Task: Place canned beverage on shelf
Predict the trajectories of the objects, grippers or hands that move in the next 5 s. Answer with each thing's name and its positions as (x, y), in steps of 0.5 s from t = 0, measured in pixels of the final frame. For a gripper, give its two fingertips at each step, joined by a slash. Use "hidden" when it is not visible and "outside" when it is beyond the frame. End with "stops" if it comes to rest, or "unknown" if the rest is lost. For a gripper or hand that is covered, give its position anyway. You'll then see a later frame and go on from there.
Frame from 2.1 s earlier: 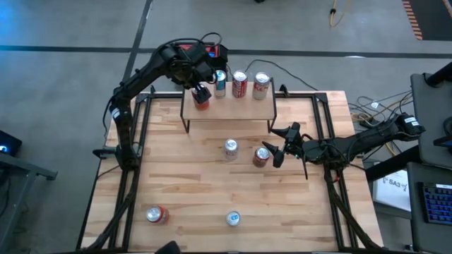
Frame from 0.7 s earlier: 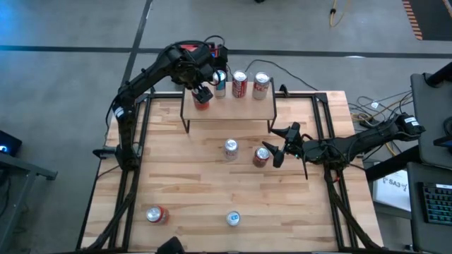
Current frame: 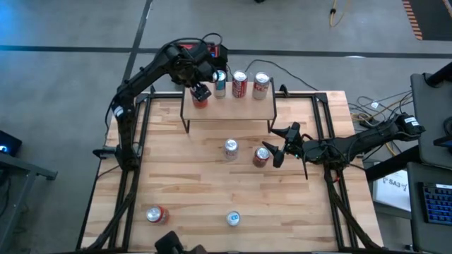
red soda can with teal label: (199, 96) (200, 91) stops
robot's left gripper: (195, 84)/(202, 93) (195, 78)/(201, 88) (197, 76)/(204, 86) (196, 76)/(202, 86) (195, 76)/(201, 86) (194, 75)/(202, 87) (191, 77)/(200, 89) (184, 78)/(195, 90) (158, 133)/(171, 142) (149, 176)/(163, 183) (152, 198)/(167, 205)

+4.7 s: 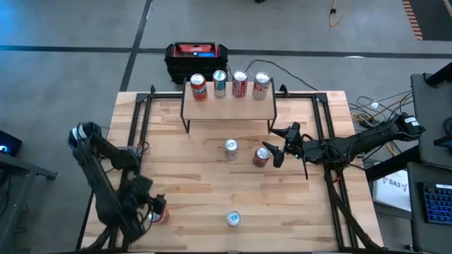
red soda can with teal label: (157, 214) (157, 215) (163, 221) (168, 225) (176, 221) (192, 213) (196, 183) (197, 147) (197, 116) (198, 107) (198, 109)
robot's left gripper: (150, 186)/(164, 194) (155, 207)/(170, 214) (156, 222)/(172, 229) (159, 224)/(173, 233) (166, 222)/(177, 228) (185, 211)/(196, 220) (203, 185)/(212, 197) (192, 141)/(202, 150) (189, 112)/(199, 120) (191, 102)/(200, 111) (191, 103)/(200, 112)

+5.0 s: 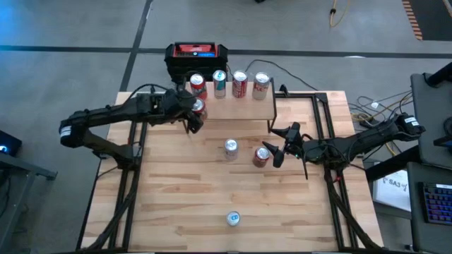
robot's left gripper: (191, 103)/(200, 112) (189, 100)/(197, 109) (192, 99)/(200, 109) (192, 97)/(200, 106) (192, 98)/(201, 107) (190, 98)/(199, 107) (190, 98)/(199, 107) (189, 96)/(199, 106) (187, 97)/(197, 107) (184, 132)/(193, 143) (202, 169)/(209, 183)

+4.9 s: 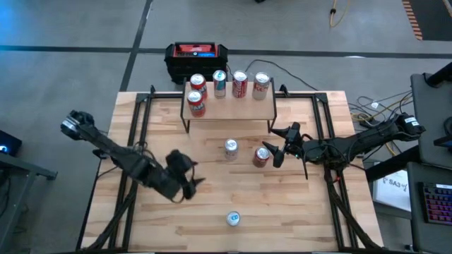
slim blue and silver can: (233, 219) (233, 219) (233, 219) (233, 218) (233, 218) (233, 218) (232, 217) (234, 218) (236, 214) (235, 200) hidden
robot's left gripper: (198, 162)/(205, 176) (220, 193)/(224, 211) (239, 209)/(243, 228) (241, 209)/(247, 228) (239, 208)/(246, 227) (235, 206)/(243, 223) (235, 209)/(241, 220) (237, 211)/(244, 223) (238, 211)/(244, 222) (239, 182)/(246, 194) (238, 137)/(246, 147)

